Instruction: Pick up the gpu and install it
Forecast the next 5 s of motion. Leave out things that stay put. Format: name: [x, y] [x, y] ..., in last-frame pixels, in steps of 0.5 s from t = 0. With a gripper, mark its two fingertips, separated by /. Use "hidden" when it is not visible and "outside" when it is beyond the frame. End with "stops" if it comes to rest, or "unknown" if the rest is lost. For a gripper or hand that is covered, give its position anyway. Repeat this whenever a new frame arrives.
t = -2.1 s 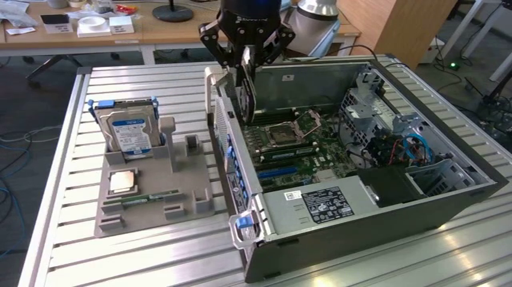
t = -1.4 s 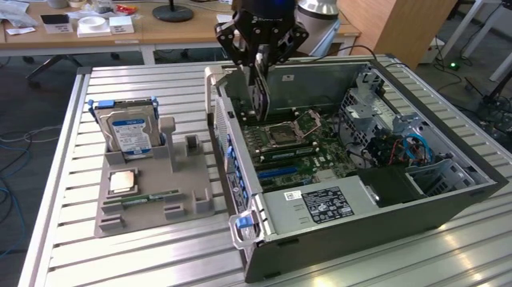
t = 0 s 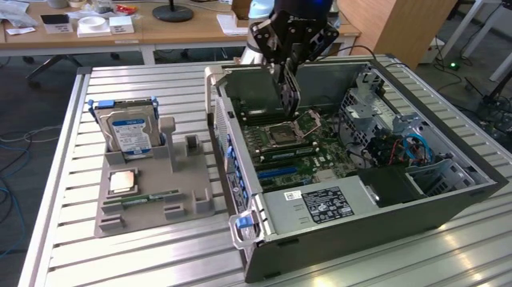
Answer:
graphics card: [289, 80] [296, 79] [304, 78] [310, 77] [316, 76] [322, 76] [328, 75] [333, 74] [338, 74] [343, 73] [347, 73]
gripper: [286, 80]/[277, 80] [294, 79]/[285, 79] [302, 78]/[293, 79] [308, 78]/[300, 78] [314, 77]/[305, 78] [320, 76]/[312, 77] [328, 76]/[320, 76] [335, 75]/[327, 75] [341, 74]/[333, 75] [346, 74]/[338, 75] [349, 74]/[342, 74]

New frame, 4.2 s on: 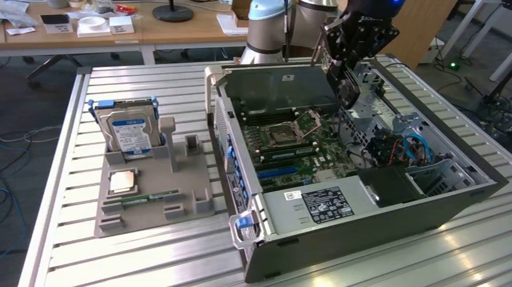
graphics card: [340, 73] [344, 73] [348, 72] [353, 72] [356, 71] [359, 71] [361, 70] [363, 70] [365, 69] stops
gripper: [343, 74]/[335, 75] [347, 74]/[339, 74] [352, 74]/[344, 74] [357, 73]/[349, 74] [361, 73]/[353, 73] [363, 73]/[356, 73] [366, 72]/[359, 73] [367, 72]/[359, 73] [371, 72]/[363, 73] stops

